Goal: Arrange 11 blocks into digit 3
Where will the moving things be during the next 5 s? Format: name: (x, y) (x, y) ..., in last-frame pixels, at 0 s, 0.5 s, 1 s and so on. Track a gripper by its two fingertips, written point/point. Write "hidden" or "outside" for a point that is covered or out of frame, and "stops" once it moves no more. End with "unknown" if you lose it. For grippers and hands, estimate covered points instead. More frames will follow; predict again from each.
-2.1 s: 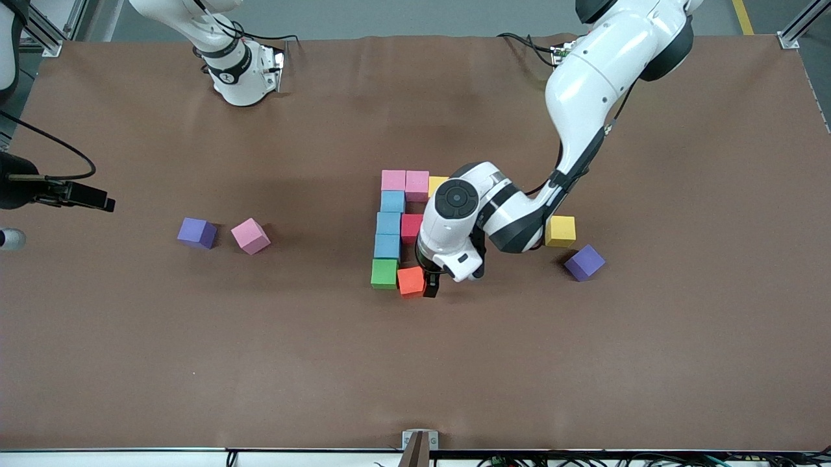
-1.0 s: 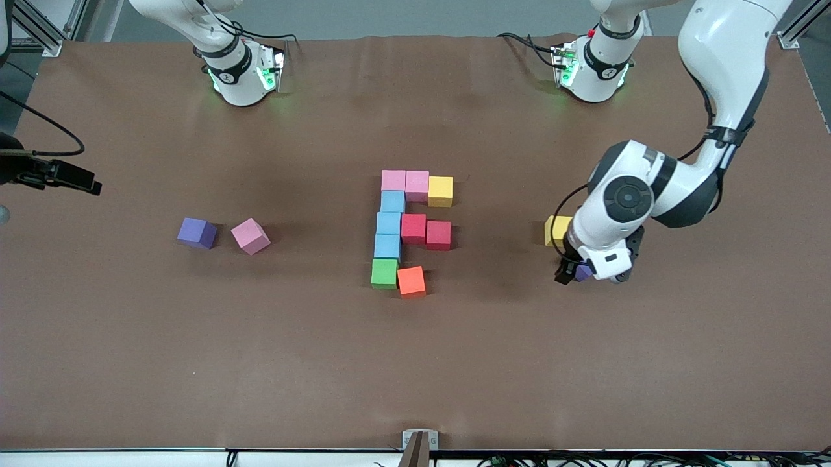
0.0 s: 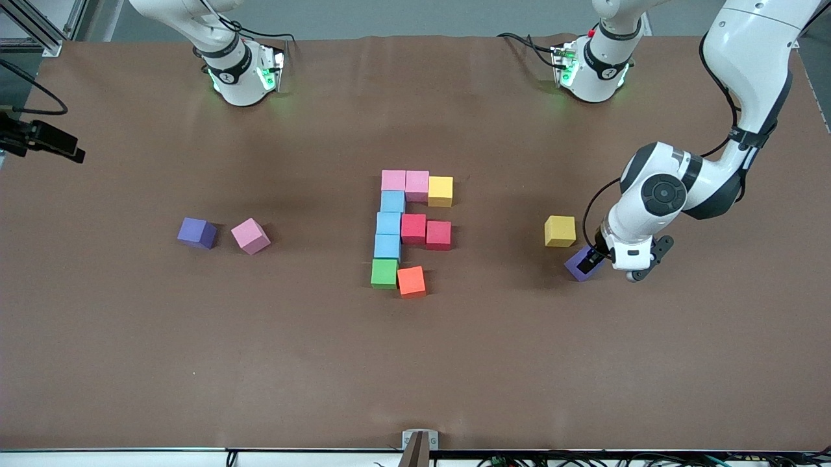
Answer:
purple block: (584, 263) (583, 265) (581, 271) (550, 281) (498, 291) (463, 290) (445, 282) (440, 283) (436, 287) stops
robot's left gripper: (584, 267)/(606, 243) (578, 273)/(600, 250) (577, 275)/(594, 258) (560, 297)/(567, 279) (499, 301)/(498, 280) (466, 299)/(462, 279) (450, 291)/(445, 271) (444, 293)/(440, 273) (439, 297)/(435, 277) stops
robot's right gripper: (28, 151)/(81, 157) (23, 142)/(77, 148) (20, 132)/(75, 138) (28, 134)/(83, 138) (32, 136)/(86, 139) (37, 138)/(92, 140) (36, 138)/(90, 140) (38, 139)/(90, 139) (39, 139)/(91, 139) (29, 141)/(85, 138) (25, 146)/(82, 143)

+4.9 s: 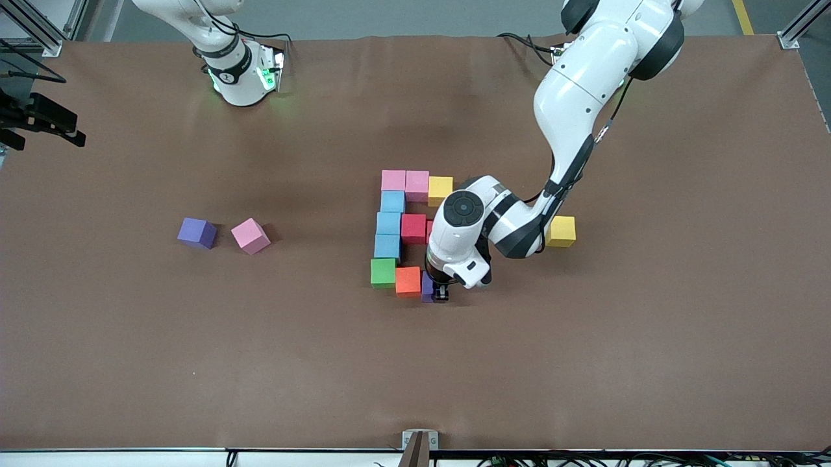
robot's left gripper: (435, 298)/(434, 278) (436, 299)/(435, 279) (439, 296)/(436, 276) (439, 294)/(436, 275) (438, 293)/(435, 273) (438, 293)/(434, 273) (434, 292)/(431, 273) (434, 297)/(430, 266) (436, 292)/(433, 259) (476, 274)/(482, 238) (567, 262)/(593, 232)
robot's right gripper: (26, 145)/(83, 142) (20, 143)/(76, 141) outside/(58, 129) (4, 125)/(62, 123) (4, 125)/(63, 122) (9, 125)/(67, 123) (9, 126)/(68, 122) (9, 126)/(68, 122) (10, 127)/(68, 122) (18, 129)/(75, 124) (18, 128)/(75, 123)

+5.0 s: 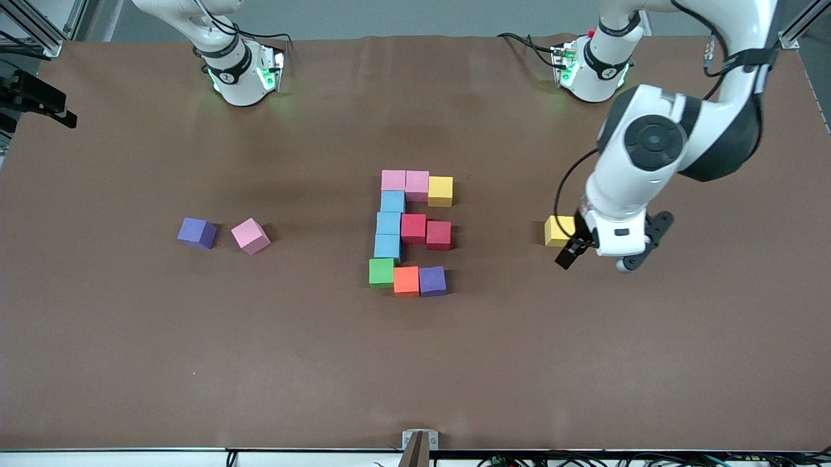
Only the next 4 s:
robot's left gripper: (566, 263)/(592, 232) (620, 254)/(665, 244) (660, 237)/(711, 232) (698, 224)/(754, 224) (735, 215)/(793, 216) (745, 214)/(804, 215) (756, 199)/(818, 201) (750, 178)/(812, 177) (747, 176)/(809, 175)

